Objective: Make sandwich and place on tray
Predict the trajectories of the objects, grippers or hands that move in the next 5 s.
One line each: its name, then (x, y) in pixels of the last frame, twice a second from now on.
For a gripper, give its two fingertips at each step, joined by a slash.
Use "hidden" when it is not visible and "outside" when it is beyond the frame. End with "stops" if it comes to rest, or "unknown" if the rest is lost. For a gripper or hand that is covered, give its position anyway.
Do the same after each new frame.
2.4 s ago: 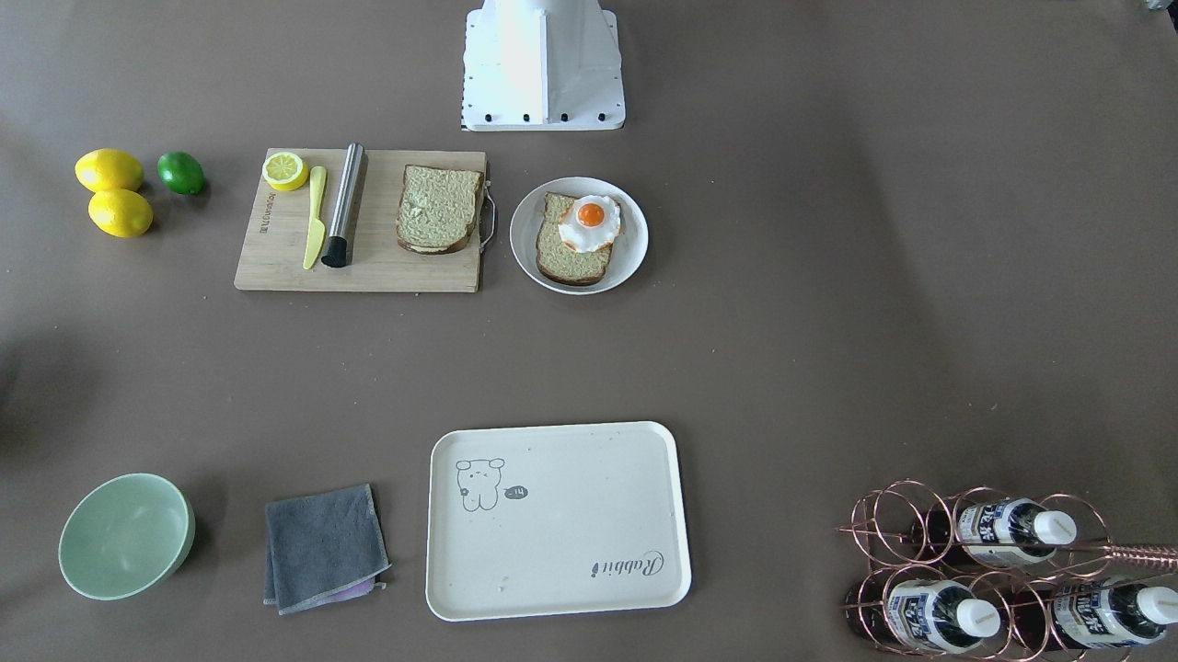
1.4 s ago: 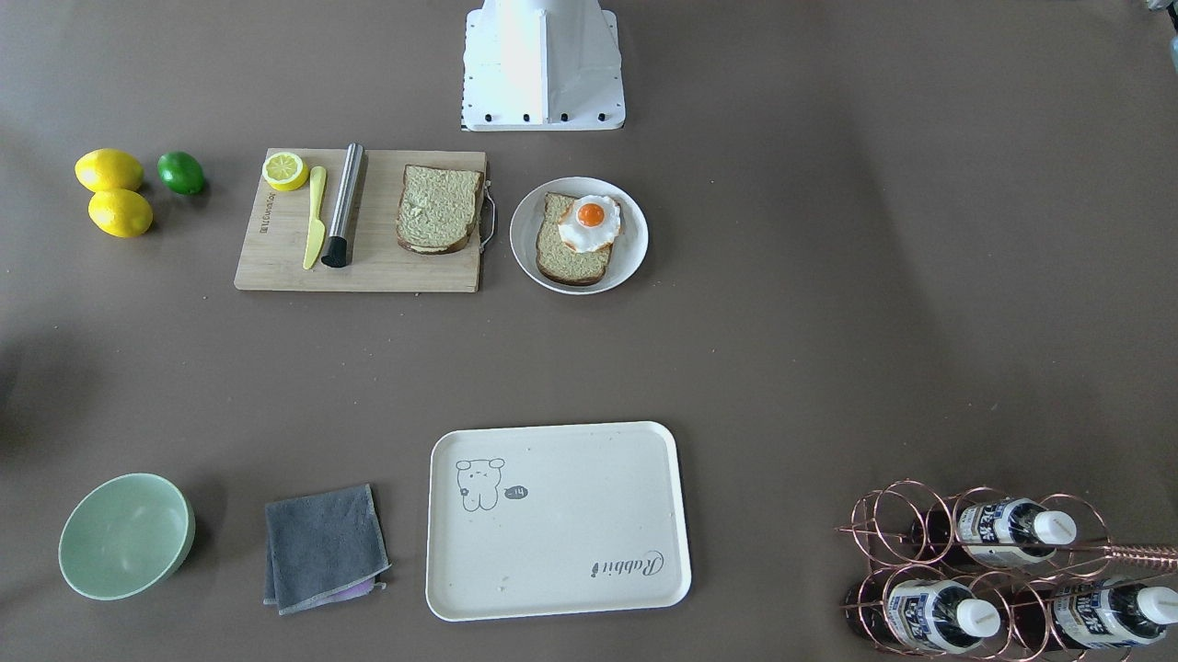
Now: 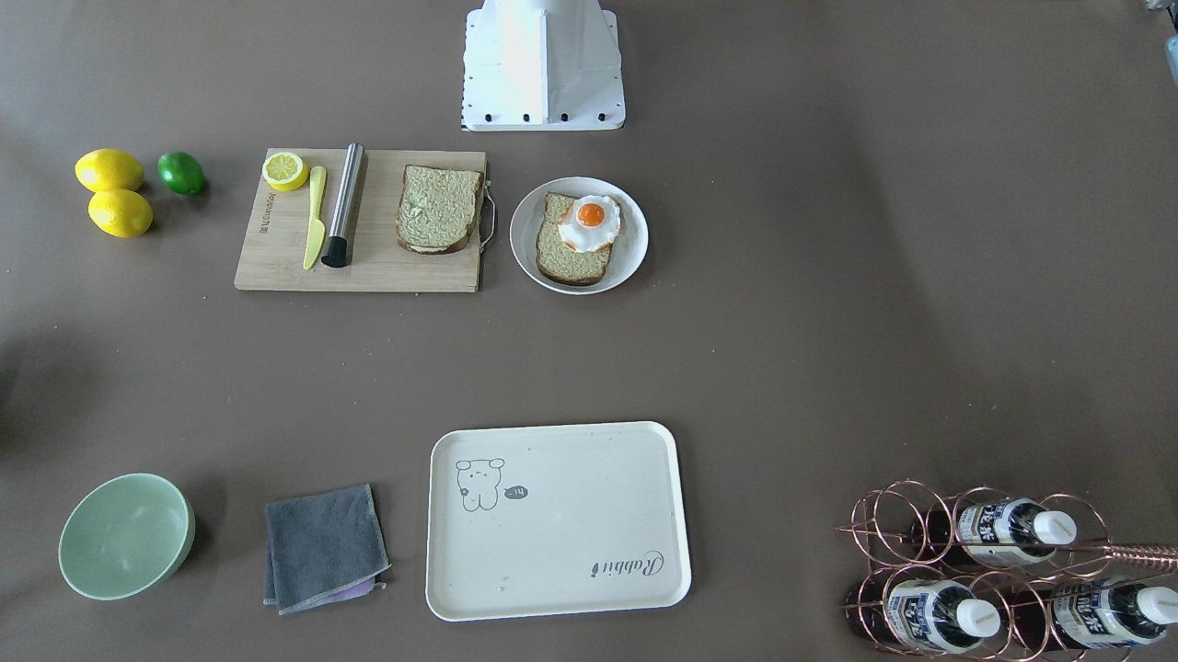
robot's right gripper: outside outside (62, 250)/outside (297, 214)/(229, 214) (417, 185)/(359, 186) (440, 210)/(394, 209) (428, 215)/(386, 213) (425, 211)/(390, 210) (413, 211)/(408, 210) (420, 202)/(418, 202) (426, 199)/(424, 199)

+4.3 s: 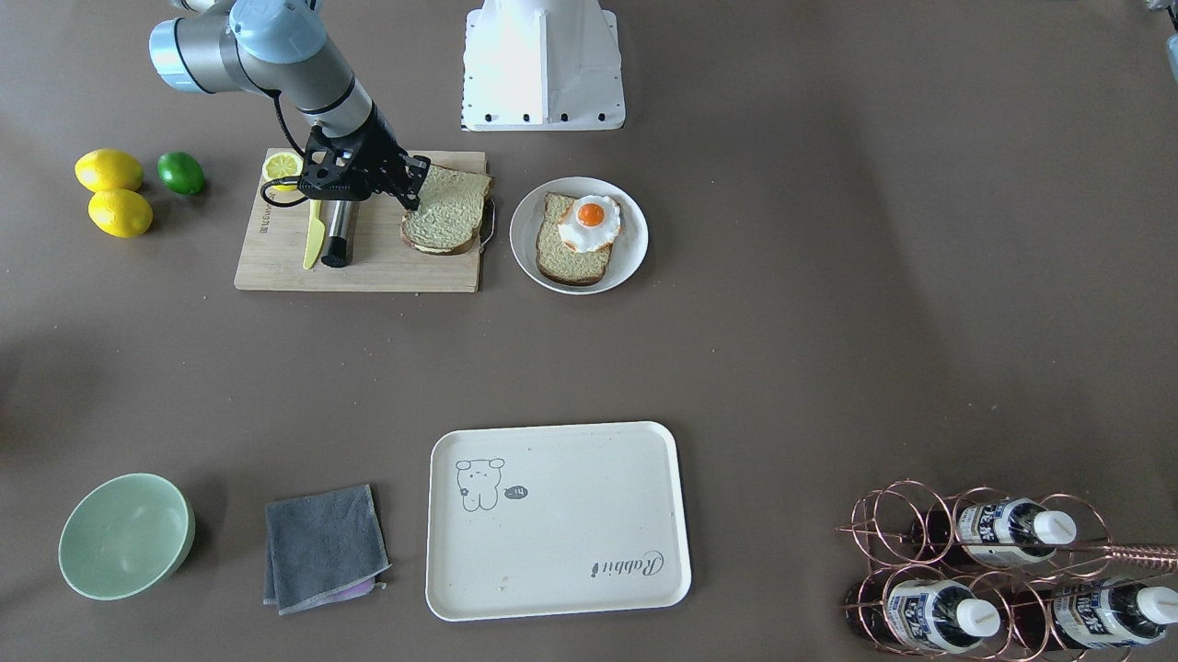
plain bread slice: (447, 208) (456, 205) (481, 207) (526, 213) (570, 219) (581, 223) stops
robot's left gripper: outside outside outside outside outside outside outside outside (1176, 266)/(1113, 260) (930, 287)/(875, 277) (723, 272)/(672, 263)
robot's right gripper: (414, 207)/(412, 207) (420, 200)/(418, 200) (446, 196)/(444, 196) (510, 198)/(508, 198) (545, 212)/(544, 212) (549, 218)/(547, 219) (549, 215)/(546, 216) (558, 215)/(531, 219) (534, 237)/(478, 243) (433, 241)/(368, 245) (323, 262)/(254, 268)

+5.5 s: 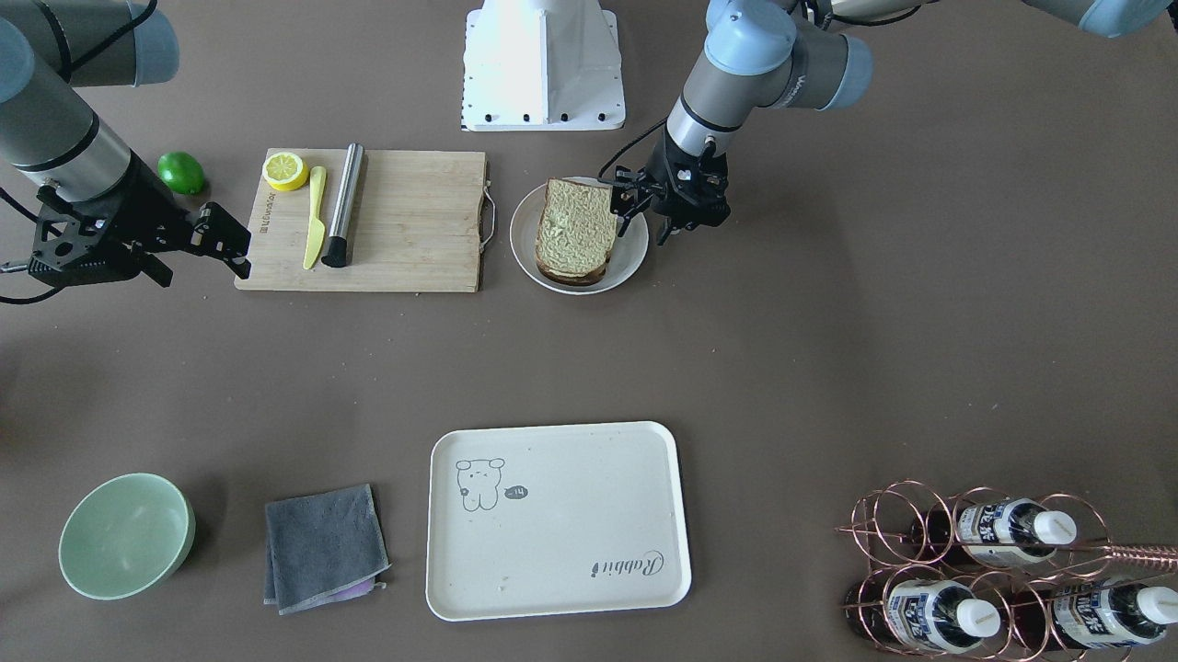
plain bread slice: (580, 228) (580, 228) (579, 228) (577, 227) (575, 227) (576, 244) (580, 286) (584, 327) (582, 392) (578, 468) (573, 524)
round white plate: (578, 235) (578, 235) (577, 235) (576, 235) (575, 234) (576, 251) (581, 291) (586, 331) (585, 395) (582, 469) (578, 524)
bread slice with dark crust: (574, 239) (574, 239) (574, 239) (573, 238) (571, 238) (573, 255) (577, 296) (582, 337) (581, 400) (577, 474) (574, 530)
robot's left gripper: (652, 249)/(614, 241) (651, 249)/(620, 242) (652, 253)/(624, 246) (645, 250)/(623, 245) (644, 249)/(626, 245) (635, 246)/(634, 246) (632, 253)/(630, 253) (654, 303)/(652, 303) (670, 423)/(669, 423) (668, 499)/(666, 499) (654, 511)/(652, 511)

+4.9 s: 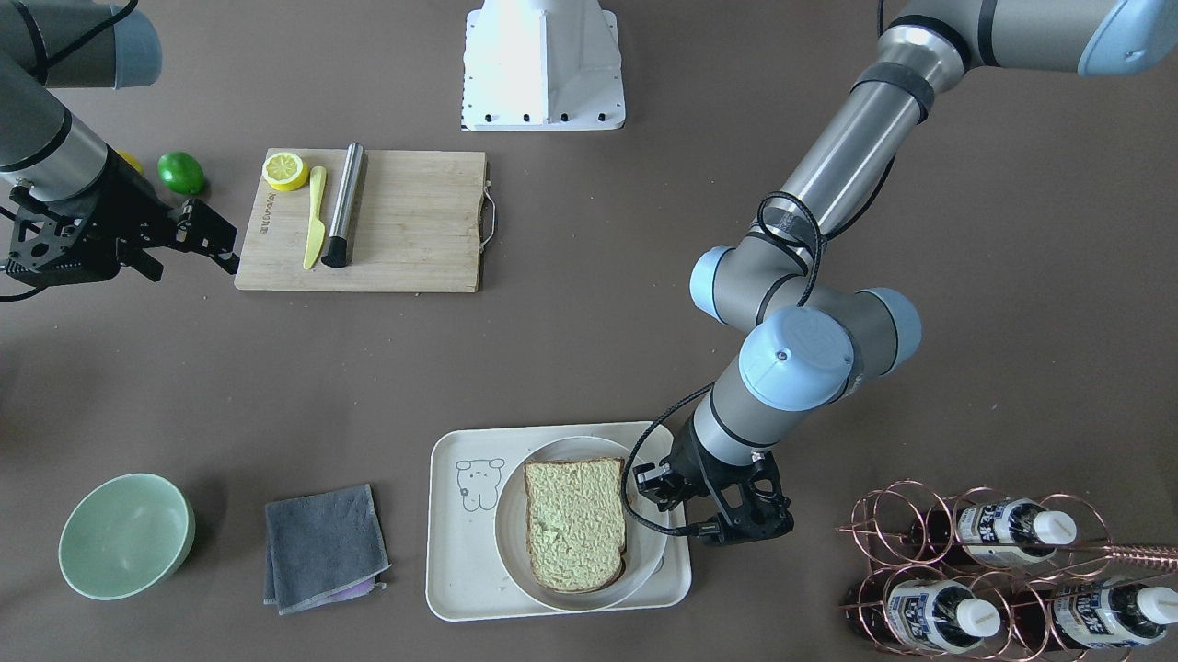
robot's left gripper: (658, 511)/(656, 511) (640, 507)/(638, 508) (640, 503)/(626, 505) (691, 485)/(647, 488) (897, 408)/(843, 401) outside/(1146, 288) outside outside stops
robot's right gripper: (235, 268)/(164, 276) (235, 272)/(164, 279) (235, 272)/(164, 279) (222, 279)/(150, 286) (103, 324)/(20, 335) outside outside outside outside outside outside

